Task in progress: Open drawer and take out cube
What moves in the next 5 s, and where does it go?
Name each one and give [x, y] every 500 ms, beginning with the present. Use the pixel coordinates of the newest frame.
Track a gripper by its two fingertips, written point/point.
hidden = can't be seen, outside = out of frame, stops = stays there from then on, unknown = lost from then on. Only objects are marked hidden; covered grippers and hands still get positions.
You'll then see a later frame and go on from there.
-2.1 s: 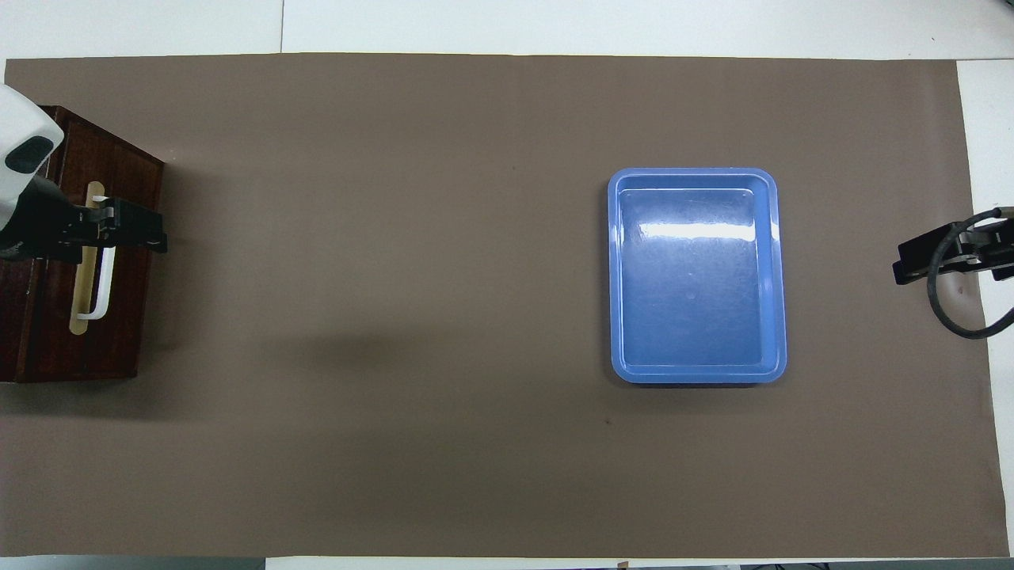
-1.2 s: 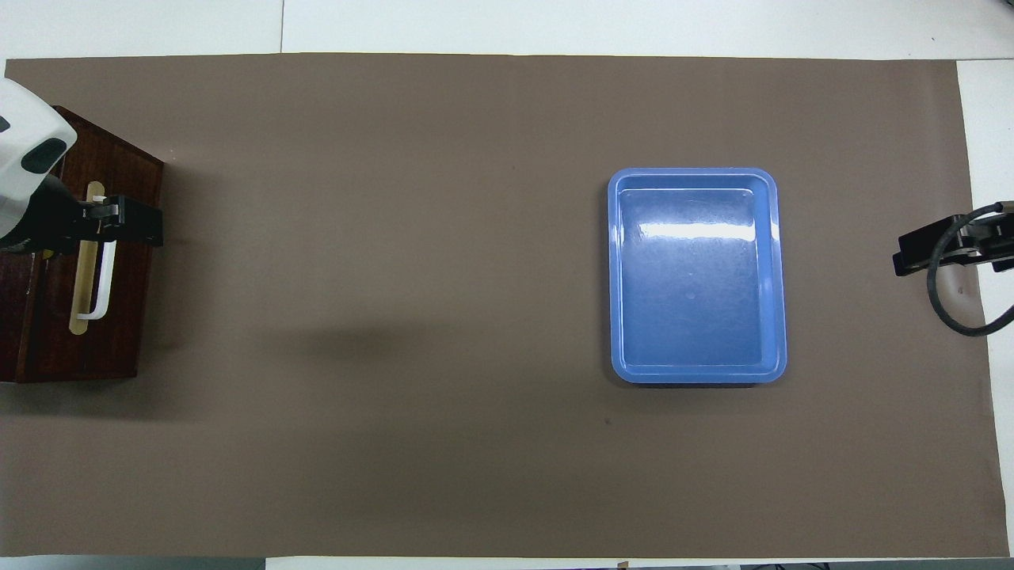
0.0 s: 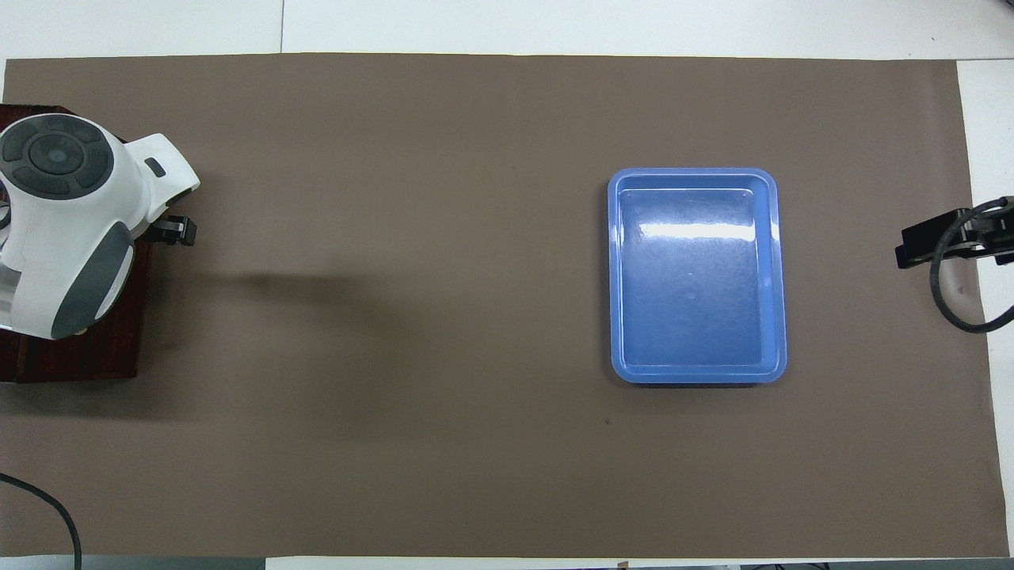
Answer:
wooden drawer with white handle: [48, 249] [48, 249] [48, 249] [48, 249] [58, 249] [79, 250] [97, 250] [111, 252] stops
yellow cube: hidden hidden hidden hidden hidden [80, 244] [102, 246] [122, 249] [122, 249] hidden [122, 249]
robot's left gripper: [174, 237]/[98, 226] [173, 247]/[99, 237] [177, 256]/[106, 247] [182, 258]/[112, 248] [202, 259]/[133, 246] [232, 261]/[165, 246] [254, 265]/[188, 248] [263, 269]/[199, 251] [259, 263]/[191, 245] [246, 236]/[169, 232] [159, 205]/[91, 243]
robot's right gripper: [1000, 251]/[907, 255] [1001, 252]/[908, 255] [1005, 252]/[912, 255] [1005, 252]/[912, 255] [1004, 252]/[911, 256] [1003, 252]/[911, 257] [1001, 254]/[909, 258] [1000, 254]/[908, 259] [994, 262]/[903, 267] [986, 266]/[896, 269] [893, 304]/[819, 275]

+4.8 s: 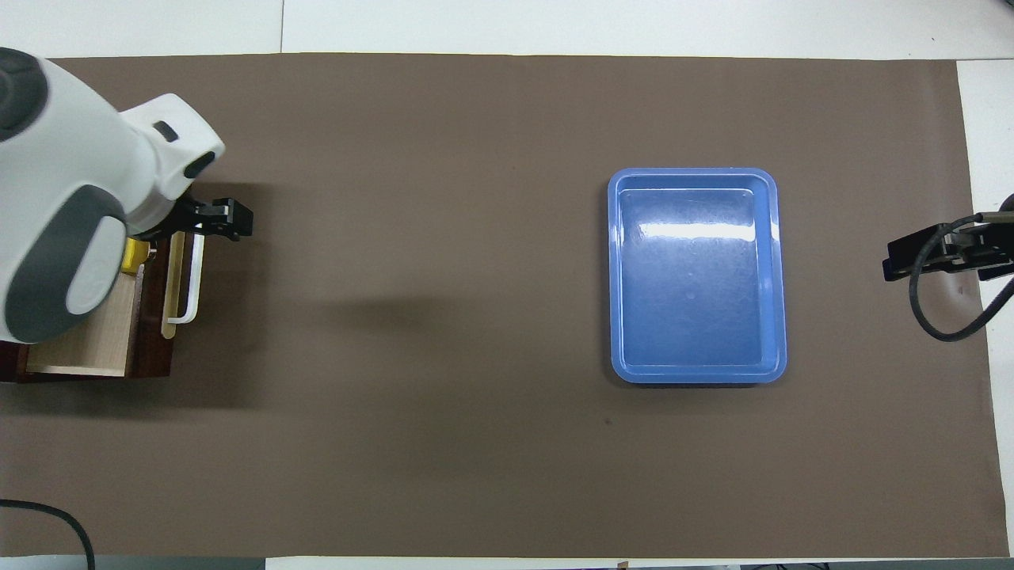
yellow cube: [122, 249] [122, 249] [122, 249] [122, 249] [122, 249] [122, 249] [122, 255] [119, 250] [115, 222] [230, 219] [356, 235]
robot's left gripper: [190, 216]/[113, 237] [121, 205]/[78, 264] [115, 231]/[93, 295] [116, 227]/[100, 292] [114, 222]/[100, 287] [115, 224]/[102, 287] [123, 232]/[113, 288] [127, 239]/[122, 275] [101, 193]/[95, 235] [261, 193]/[260, 236] [343, 217]/[344, 260]
robot's right gripper: [941, 286]/[858, 272] [817, 327]/[757, 279] [694, 340]/[656, 278] [636, 336]/[612, 269] [628, 338]/[605, 271] [625, 339]/[601, 272] [624, 339]/[601, 272] [620, 336]/[596, 269] [619, 334]/[596, 267] [585, 338]/[566, 270] [512, 336]/[505, 268]

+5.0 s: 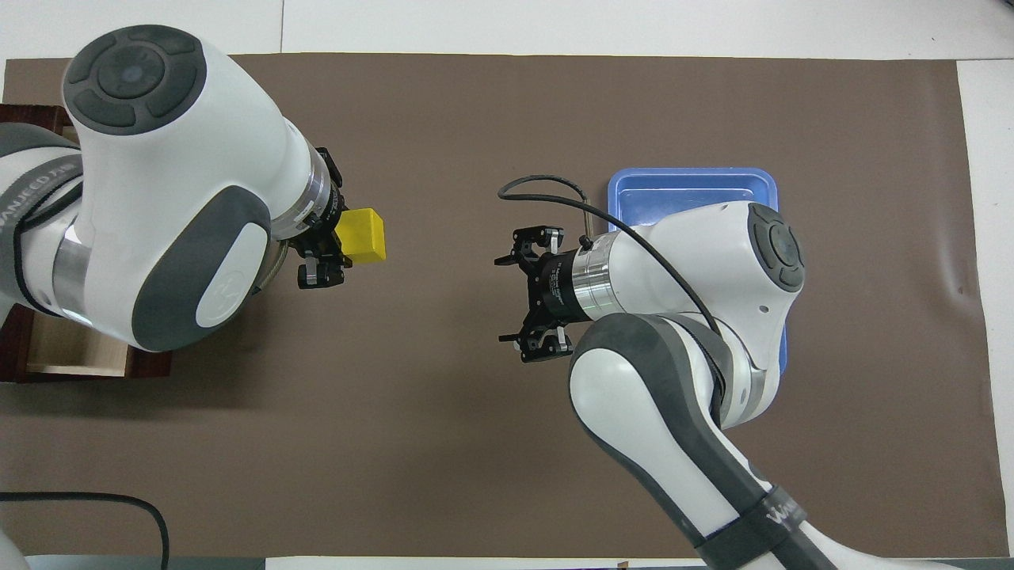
yellow cube: [360, 236] [374, 239] [380, 242] [380, 242] [380, 242] [380, 242] [382, 244] [382, 244] [382, 242] [382, 240] [539, 166]
robot's left gripper: [344, 218]/[345, 260] [359, 223]/[361, 265] [364, 224]/[366, 266] [364, 225]/[366, 267] [364, 225]/[366, 267] [364, 225]/[366, 267] [366, 228]/[367, 269] [366, 227]/[367, 269] [366, 224]/[367, 269] [360, 204]/[361, 276] [306, 204]/[298, 272]
robot's right gripper: [509, 334]/[504, 265] [454, 310]/[452, 240] [425, 308]/[419, 238] [414, 283]/[409, 212] [401, 283]/[397, 212] [393, 291]/[388, 220] [389, 270]/[388, 228] [389, 270]/[388, 228] [389, 269]/[388, 227] [395, 262]/[395, 220] [546, 192]/[551, 153]

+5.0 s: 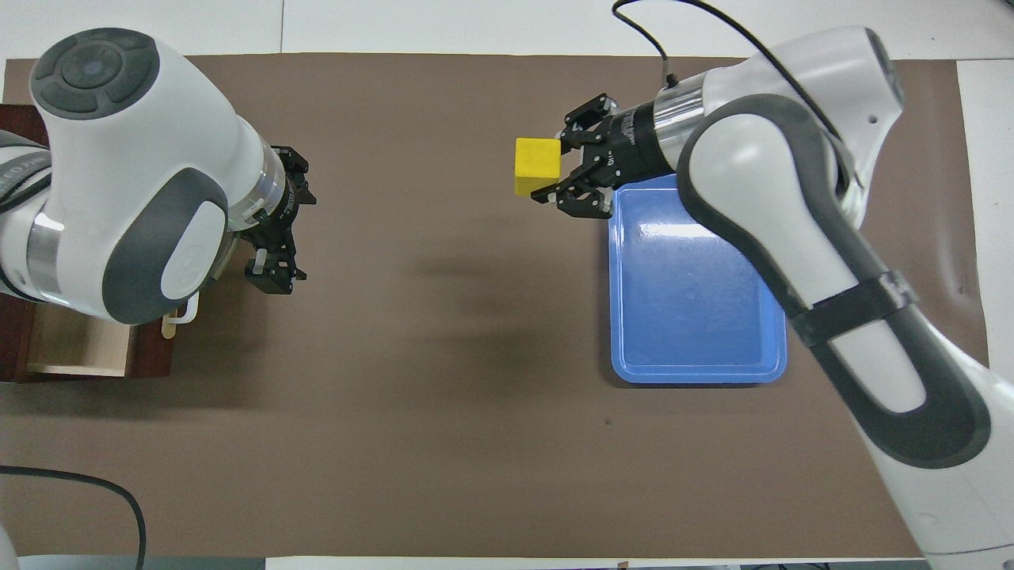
wooden drawer with white handle: [111, 252] [111, 252] [111, 252] [111, 252] [95, 252] [57, 249] [50, 249] stops
yellow cube: [537, 166] [606, 163] [647, 197] [678, 204] [664, 221] [658, 232] [656, 239] stops
robot's left gripper: [308, 204]/[301, 272] [253, 209]/[240, 274] [200, 211]/[184, 275] [190, 221]/[175, 283] [177, 222]/[161, 284] [100, 220]/[83, 283] [94, 221]/[77, 284] [88, 218]/[69, 282] [97, 188]/[55, 251] [118, 220]/[43, 247] [161, 232]/[84, 246]
robot's right gripper: [541, 193]/[546, 155] [633, 199]/[634, 163] [649, 220]/[647, 184] [679, 228]/[676, 194] [666, 238]/[661, 204] [659, 248]/[654, 216] [658, 259]/[653, 227] [658, 261]/[653, 230] [664, 270]/[656, 220] [665, 264]/[659, 213] [688, 249]/[679, 189]

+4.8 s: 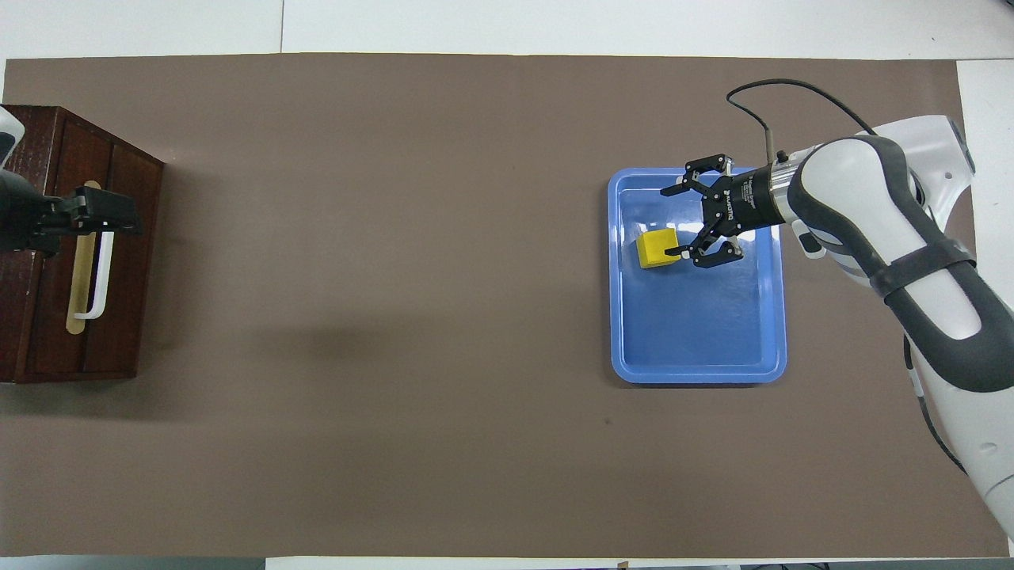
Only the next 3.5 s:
robot's left gripper: [136, 227]/[59, 244] [168, 241]/[90, 253] [156, 240]/[77, 254] [148, 240]/[69, 253] [136, 241]/[56, 253] [137, 251]/[56, 262] [142, 268]/[60, 279] [150, 270]/[68, 279]
robot's right gripper: [668, 249]/[663, 195] [730, 268]/[708, 203] [828, 286]/[768, 230] [936, 269]/[850, 260] [988, 264]/[901, 267] [996, 274]/[907, 280] stops

